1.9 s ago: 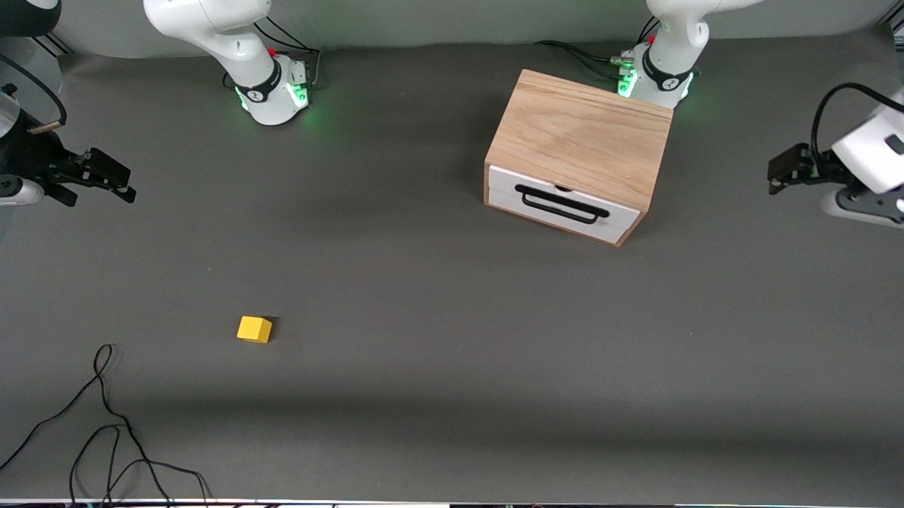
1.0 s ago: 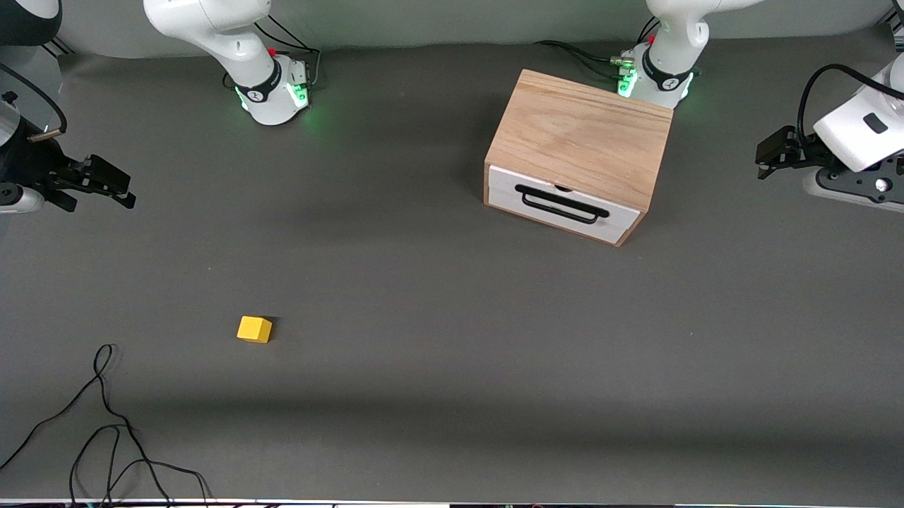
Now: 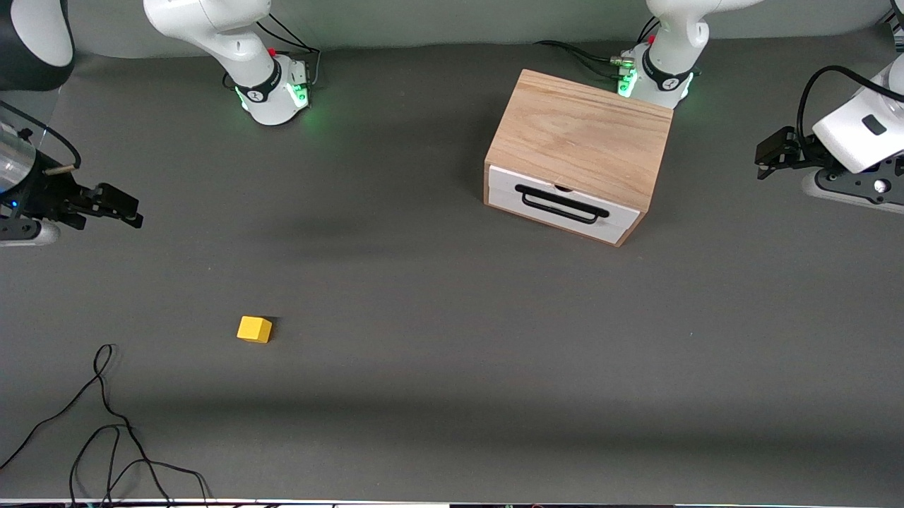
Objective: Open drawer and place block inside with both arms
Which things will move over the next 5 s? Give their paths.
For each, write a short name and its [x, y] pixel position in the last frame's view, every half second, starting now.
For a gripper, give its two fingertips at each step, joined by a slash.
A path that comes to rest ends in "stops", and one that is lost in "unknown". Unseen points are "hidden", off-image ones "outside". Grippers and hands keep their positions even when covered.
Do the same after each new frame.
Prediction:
robot's left gripper: [763, 174]/[829, 186] [757, 173]/[823, 186] [747, 172]/[811, 186] [752, 172]/[816, 186] [766, 174]/[831, 186] [765, 174]/[831, 186] [766, 177]/[831, 189] [726, 194]/[788, 205] [652, 227]/[704, 220] [610, 243]/[650, 217] [569, 245]/[599, 212]
robot's right gripper: [86, 225]/[139, 224] [107, 240]/[157, 239] [100, 250]/[152, 249] [101, 263]/[153, 262] [100, 289]/[152, 288] [100, 296]/[151, 295] [107, 299]/[158, 298] [102, 299]/[153, 299] [94, 298]/[145, 299] [85, 299]/[138, 300] [81, 299]/[134, 300]

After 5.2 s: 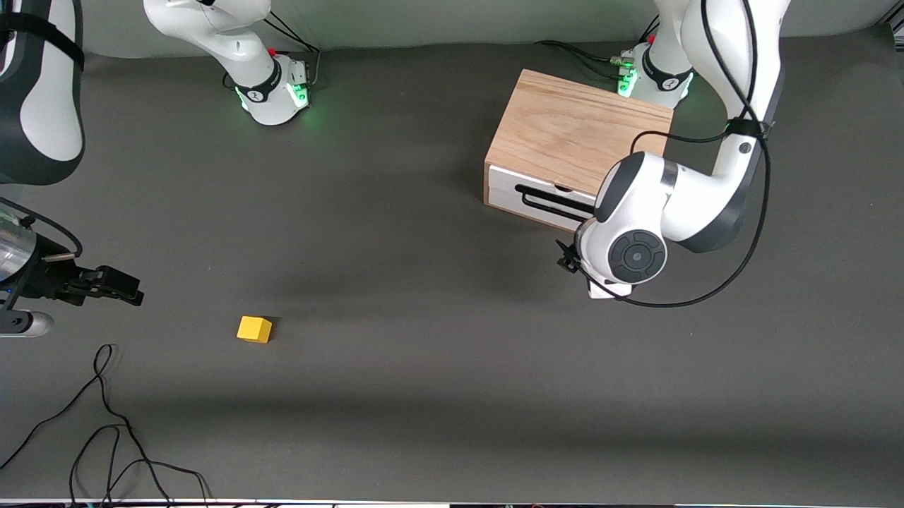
robot's left gripper: [569, 250]/[596, 217] [553, 246]/[576, 214] [557, 241]/[579, 209] [554, 248]/[573, 219] [547, 279]/[569, 247] [544, 283]/[567, 250] [564, 282]/[589, 247] [591, 244]/[628, 209] [685, 204]/[744, 190] [702, 212]/[764, 208] [700, 212]/[762, 209]
robot's right gripper: [85, 300]/[139, 300] [90, 300]/[143, 300] [90, 300]/[143, 299] [90, 299]/[144, 299] [117, 318]/[168, 318] [142, 336]/[190, 336] [174, 347]/[216, 349] [200, 341]/[239, 344] [223, 337]/[259, 339] [232, 334]/[266, 337] [243, 336]/[263, 338]

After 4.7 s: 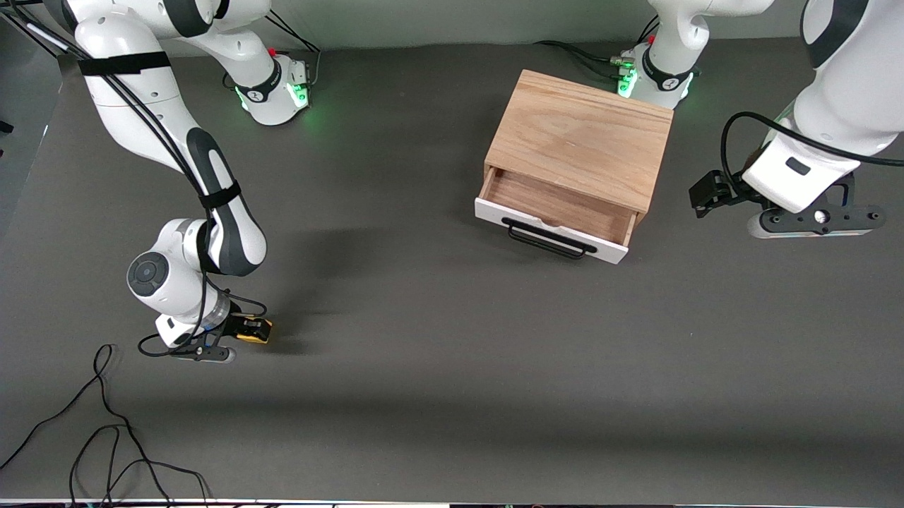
yellow block: [254, 329] [267, 329] hidden hidden hidden hidden [514, 201] stops
robot's left gripper: [701, 212]/[762, 209] [703, 213]/[765, 210] [724, 214]/[787, 212] stops
robot's right gripper: [238, 335]/[264, 337] [253, 337]/[274, 338] [260, 318]/[284, 322] [383, 255]/[411, 261] [482, 201]/[509, 203] [497, 198]/[522, 202] [500, 202]/[525, 206] [506, 193]/[530, 199] [505, 201]/[528, 207] [500, 202]/[536, 210] [495, 186]/[539, 195]

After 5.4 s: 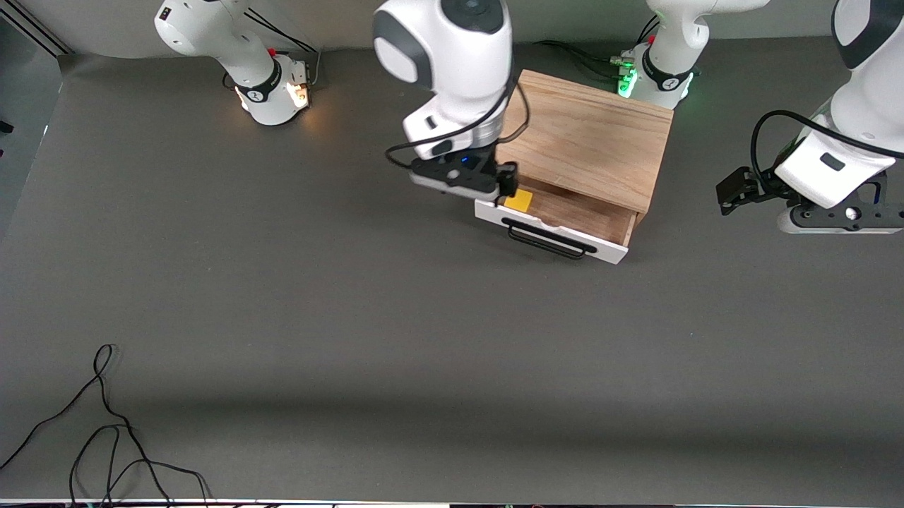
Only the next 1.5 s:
robot's right gripper: [445, 192]/[493, 204] [314, 238]/[365, 249] [149, 242]/[197, 250] [80, 222]/[127, 224]

